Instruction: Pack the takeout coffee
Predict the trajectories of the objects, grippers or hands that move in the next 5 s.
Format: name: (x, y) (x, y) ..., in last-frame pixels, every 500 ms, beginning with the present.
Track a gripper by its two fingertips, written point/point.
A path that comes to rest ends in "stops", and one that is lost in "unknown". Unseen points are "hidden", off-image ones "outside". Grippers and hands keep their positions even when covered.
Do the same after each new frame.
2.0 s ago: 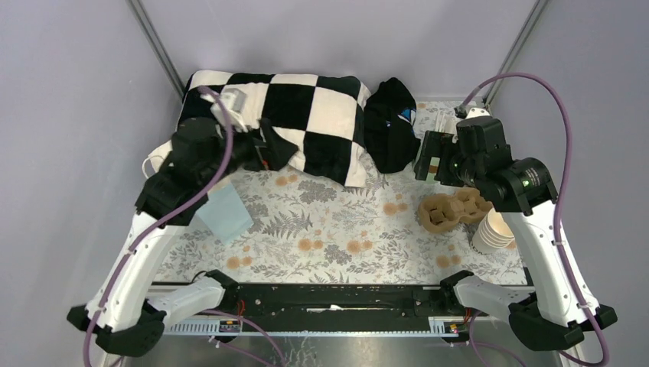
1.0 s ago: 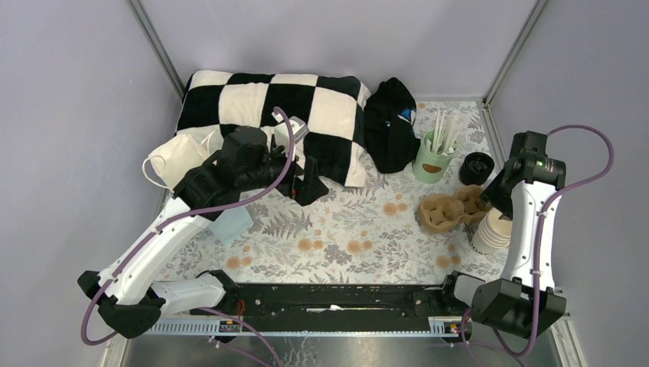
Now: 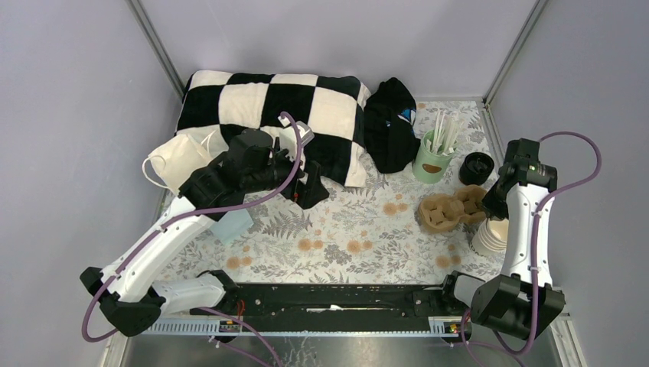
white paper cup: (497, 229) (502, 228) (501, 196) (406, 198) (362, 219) stops
robot's left gripper: (306, 175)/(329, 193) (307, 176)/(330, 195) (308, 176)/(331, 194) (293, 160)/(322, 170) (280, 159)/(309, 161) (285, 160)/(314, 163) (296, 165)/(323, 179) (295, 174)/(320, 192) stops
robot's right gripper: (491, 217)/(492, 217) (504, 212)/(505, 212) (515, 186)/(515, 186) (369, 202)/(369, 202) (347, 221)/(349, 220) (391, 170)/(408, 168) (494, 159)/(509, 168) (486, 166)/(500, 175) (486, 167)/(495, 173) stops

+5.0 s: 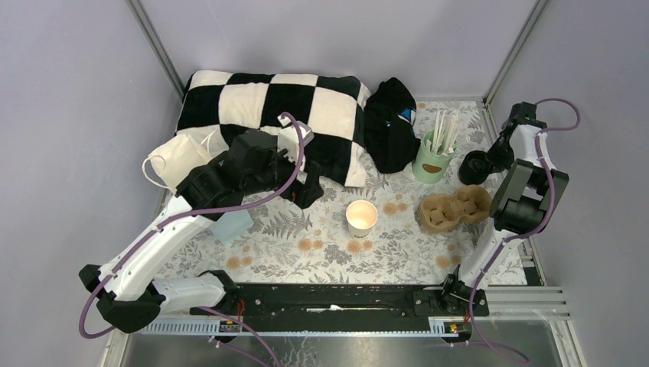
black plastic lid: (477, 165) (415, 155) (354, 144) (320, 191) (323, 191) (323, 189) (317, 172) (311, 155) (305, 140) (303, 139) (300, 139)
robot's left gripper: (297, 173)/(323, 192) (297, 173)/(323, 190) (294, 163)/(324, 169) (294, 183)/(315, 179) (306, 184)/(313, 183) (308, 187)/(310, 187) (308, 188)/(309, 188) (304, 162)/(304, 162) (310, 145)/(309, 145) stops
robot's right gripper: (489, 170)/(492, 172) (506, 155)/(508, 156) (371, 133)/(374, 133) (334, 184)/(337, 183) (338, 186)/(340, 185) (337, 184)/(340, 183) (334, 182)/(338, 181) (350, 150)/(377, 151) (312, 138)/(324, 145) (301, 140)/(311, 141) (296, 140)/(307, 141)

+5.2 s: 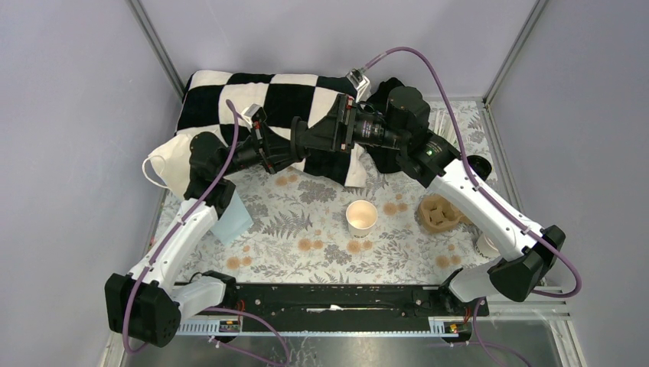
black plastic lid: (299, 139) (320, 162) (344, 189) (362, 210) (364, 215) stops
robot's left gripper: (309, 148)/(309, 148) (310, 151)/(309, 148) (295, 167)/(297, 151) (277, 184)/(290, 167) (280, 188)/(295, 174) (282, 187)/(297, 173) (282, 186)/(298, 173) (283, 186)/(299, 173) (283, 187)/(300, 173) (327, 222)/(341, 216) (341, 222)/(354, 214)
robot's right gripper: (296, 140)/(307, 140) (297, 140)/(306, 141) (314, 151)/(331, 153) (351, 216)/(374, 206) (353, 217)/(376, 207) (351, 218)/(373, 207) (351, 220)/(374, 209) (351, 219)/(375, 208) (347, 211)/(376, 199) (370, 211)/(390, 215) (368, 212)/(381, 216)

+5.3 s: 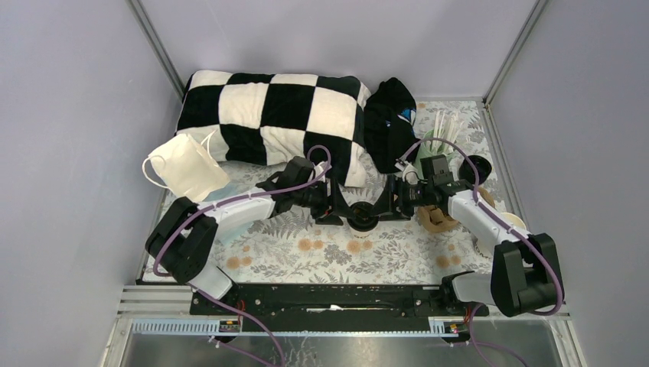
black plastic lid: (363, 216) (362, 217) (362, 217) (361, 216) (360, 216) (362, 215) (362, 215) (362, 215) (358, 217) (346, 261) (342, 272)
robot's left gripper: (344, 222)/(355, 216) (347, 222)/(354, 218) (342, 220)/(354, 215) (334, 213)/(345, 206) (337, 214)/(345, 208) (340, 218)/(348, 213) (335, 220)/(348, 212) (341, 206)/(350, 200) (345, 206)/(354, 199) (323, 202)/(341, 194) (315, 227)/(329, 225)
robot's right gripper: (369, 213)/(379, 218) (368, 217)/(374, 222) (368, 211)/(377, 218) (369, 210)/(380, 218) (367, 211)/(377, 218) (368, 207)/(378, 215) (368, 208)/(380, 216) (367, 217)/(378, 223) (362, 215)/(374, 221) (356, 205)/(382, 203) (354, 236)/(381, 227)

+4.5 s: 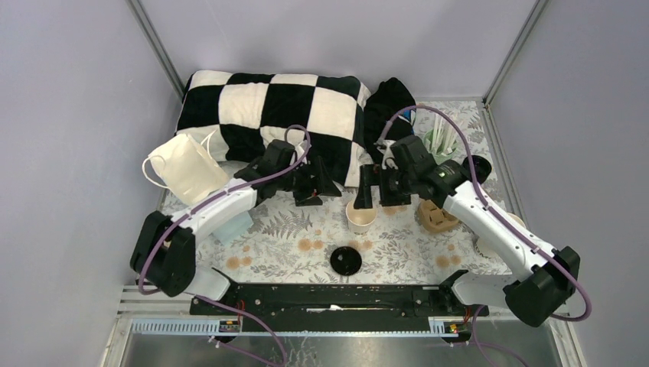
white paper cup: (361, 216) (369, 217) (375, 212) stops
black plastic lid: (346, 261) (342, 272) (342, 272) (340, 267) (320, 188) (306, 155) (307, 151) (306, 152) (324, 160) (369, 193) (379, 204)
robot's left gripper: (323, 202)/(341, 194) (315, 228)/(330, 226) (325, 264)/(337, 268) (327, 261)/(330, 263) (317, 200)/(318, 200) (316, 152)/(315, 151) (318, 156)/(317, 155) (318, 157)/(317, 156) (313, 166)/(315, 152) (299, 191)/(316, 177) (299, 190)/(319, 181)
robot's right gripper: (356, 205)/(381, 203) (355, 236)/(381, 227) (367, 223)/(394, 218) (368, 222)/(396, 218) (349, 205)/(373, 203) (313, 145)/(321, 149) (306, 146)/(318, 149) (306, 148)/(316, 151) (318, 156)/(334, 158) (364, 197)/(387, 189) (369, 211)/(390, 199)

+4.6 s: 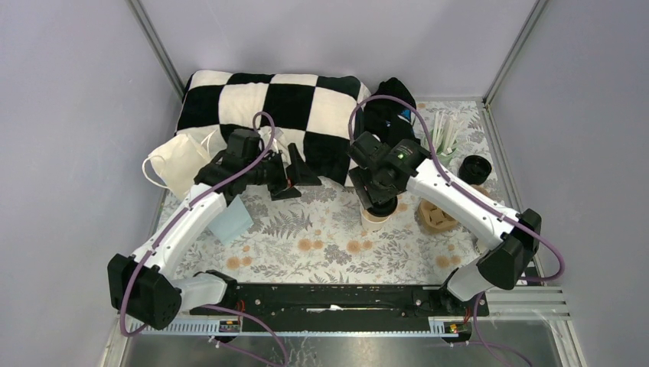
black plastic lid: (381, 202) (378, 205) (375, 208) (376, 209) (376, 210) (375, 211) stops
robot's left gripper: (302, 193)/(320, 181) (299, 190)/(319, 182) (298, 192)/(319, 184) (298, 192)/(319, 184) (299, 192)/(319, 184) (299, 192)/(319, 184) (320, 202)/(338, 192) (349, 211)/(358, 205) (355, 216)/(362, 210) (358, 216)/(363, 212) (357, 222)/(363, 219)
robot's right gripper: (370, 203)/(392, 193) (365, 209)/(386, 197) (364, 210)/(385, 198) (366, 212)/(386, 200) (365, 213)/(387, 201) (363, 213)/(387, 200) (362, 205)/(390, 195) (377, 204)/(394, 210) (375, 209)/(388, 215) stops

